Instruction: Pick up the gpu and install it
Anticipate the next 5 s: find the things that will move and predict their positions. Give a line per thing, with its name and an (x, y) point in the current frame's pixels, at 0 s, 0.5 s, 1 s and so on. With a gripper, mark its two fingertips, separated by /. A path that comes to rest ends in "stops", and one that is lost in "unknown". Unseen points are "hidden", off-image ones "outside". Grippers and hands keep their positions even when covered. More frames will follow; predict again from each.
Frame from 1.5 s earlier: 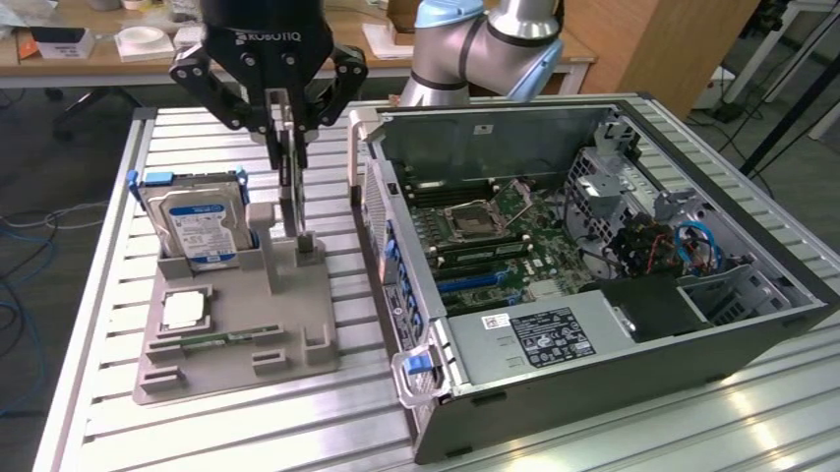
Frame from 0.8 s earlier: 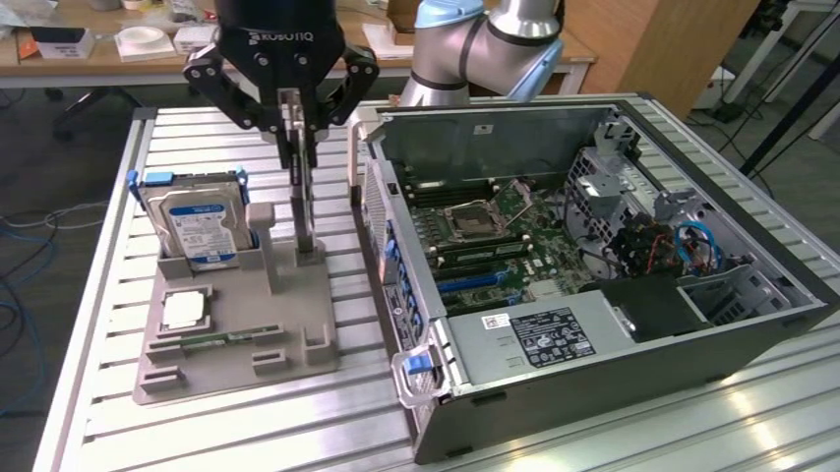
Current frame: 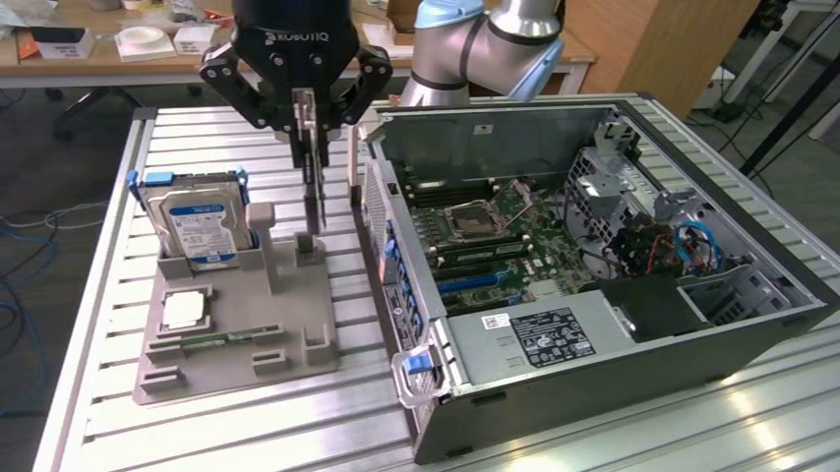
graphics card with metal bracket: (312, 170) (319, 170) (325, 169) (331, 169) (334, 169) (336, 169) (338, 168) stops
gripper: (319, 163)/(300, 164) (327, 163)/(308, 164) (332, 162)/(313, 163) (336, 162)/(317, 163) (341, 162)/(322, 163) (342, 162)/(323, 163) (342, 162)/(323, 163) stops

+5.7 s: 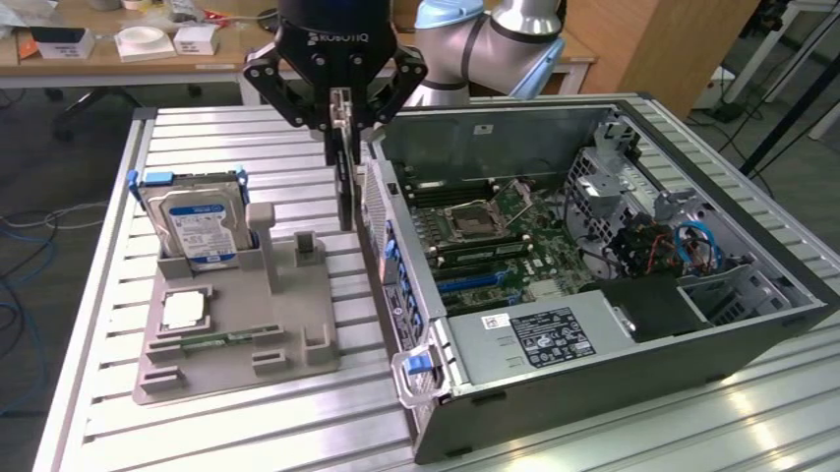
graphics card with metal bracket: (346, 168) (348, 168) (350, 167) (350, 167) (352, 167) (354, 167) (356, 167) (357, 167) stops

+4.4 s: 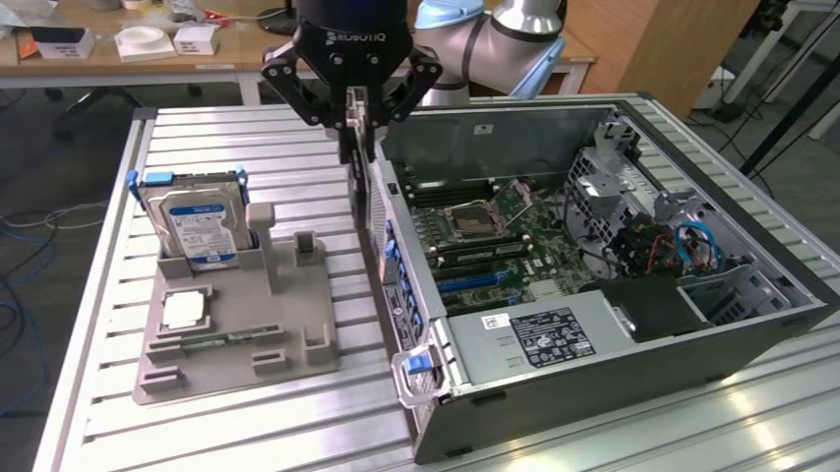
graphics card with metal bracket: (361, 165) (363, 165) (365, 165) (367, 165) (369, 165) (371, 164) (373, 164) (375, 164) stops
gripper: (364, 159)/(345, 160) (366, 159)/(347, 160) (368, 159)/(349, 160) (370, 159)/(351, 160) (372, 158)/(354, 159) (374, 158)/(356, 159) (376, 158)/(358, 159) stops

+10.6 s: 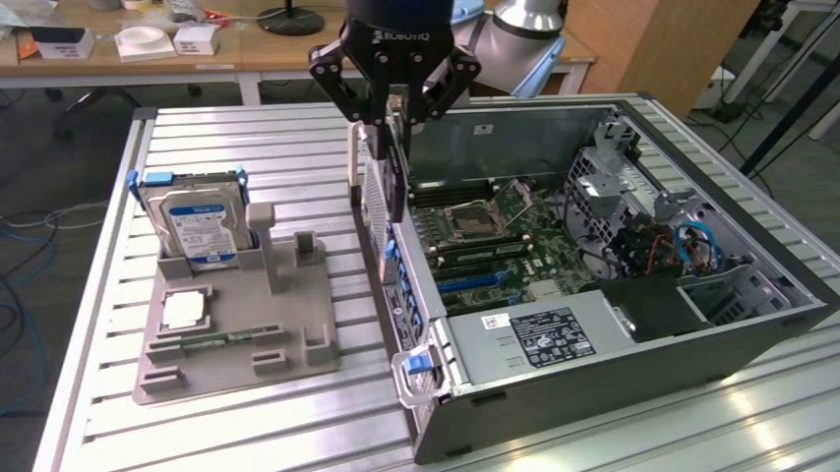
graphics card with metal bracket: (398, 161) (399, 161) (401, 161) (402, 160) (404, 160) (405, 160) (407, 160) (411, 160) (416, 159) (420, 159) (424, 159)
gripper: (398, 155)/(381, 156) (400, 155)/(382, 156) (401, 155)/(383, 156) (402, 155)/(385, 156) (404, 155)/(386, 156) (405, 155)/(387, 156) (406, 155)/(388, 156) (408, 155)/(390, 156) (410, 154)/(393, 155) (414, 154)/(396, 155) (419, 154)/(402, 154)

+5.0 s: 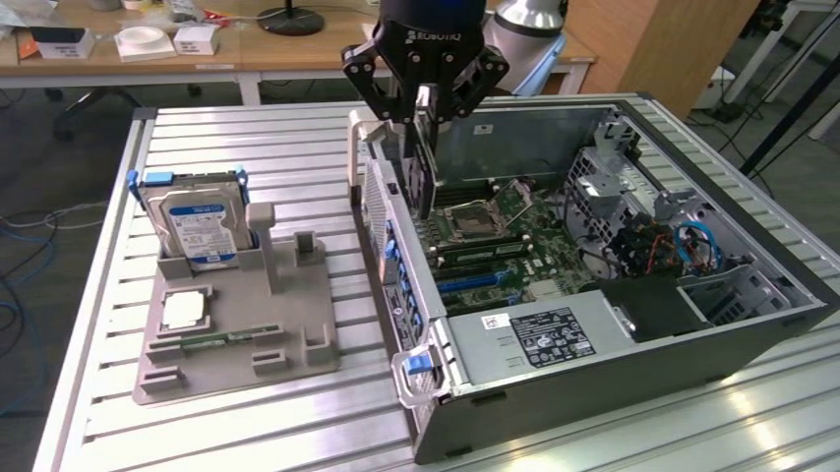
graphics card with metal bracket: (424, 159) (427, 158) (429, 157) (432, 157) (433, 157) (435, 157) (437, 157) (440, 157) (442, 156) stops
gripper: (419, 154)/(402, 154) (426, 153)/(409, 154) (429, 153)/(412, 154) (431, 153)/(414, 154) (432, 152)/(415, 153) (433, 152)/(416, 153) (435, 152)/(418, 153) (438, 152)/(422, 153) (441, 152)/(425, 152) stops

